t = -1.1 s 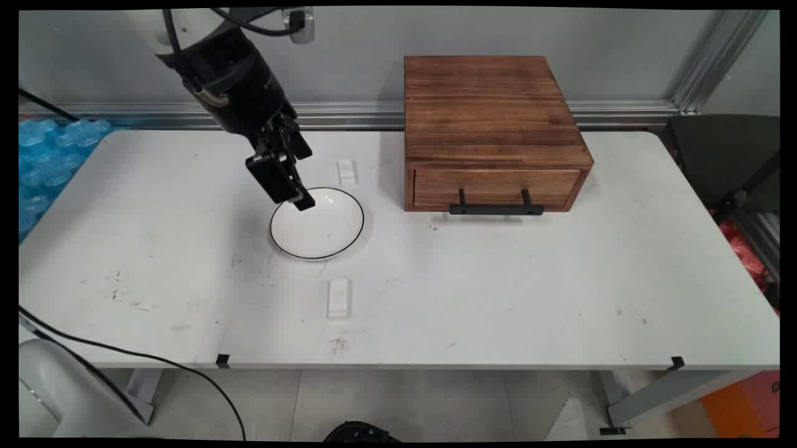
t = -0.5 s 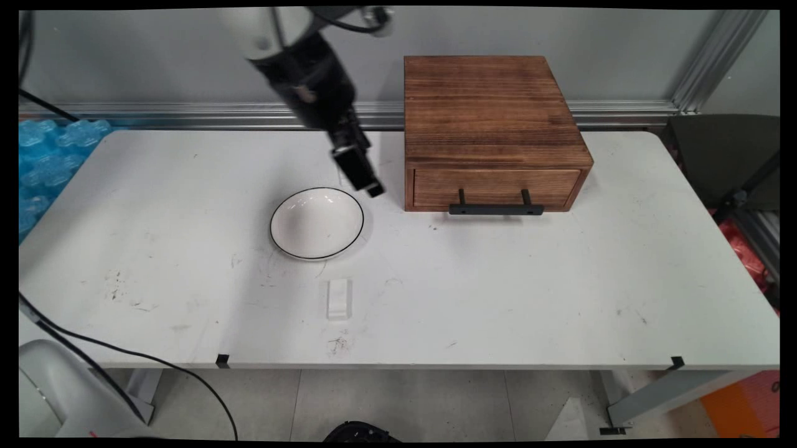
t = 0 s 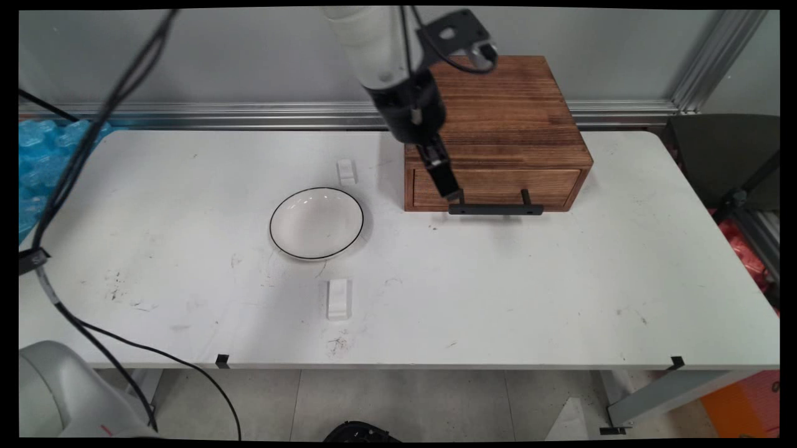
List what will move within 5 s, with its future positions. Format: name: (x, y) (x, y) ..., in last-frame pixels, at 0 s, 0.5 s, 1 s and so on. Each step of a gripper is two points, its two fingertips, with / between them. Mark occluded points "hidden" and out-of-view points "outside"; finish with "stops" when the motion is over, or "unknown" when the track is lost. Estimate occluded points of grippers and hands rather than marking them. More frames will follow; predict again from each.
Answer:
wooden drawer with black handle: (491, 149) (491, 149) (491, 149) (491, 150) (493, 156) (495, 168) (500, 184) (503, 201) (507, 218) (511, 236) (514, 251)
robot gripper: (455, 198)/(440, 151) (488, 218)/(472, 169) (506, 236)/(493, 187) (509, 247)/(498, 199) (511, 261)/(500, 212) (512, 279)/(502, 227) (514, 306)/(504, 249) (518, 334)/(507, 272) (524, 365)/(511, 298) (529, 397)/(515, 324) (536, 426)/(521, 347)

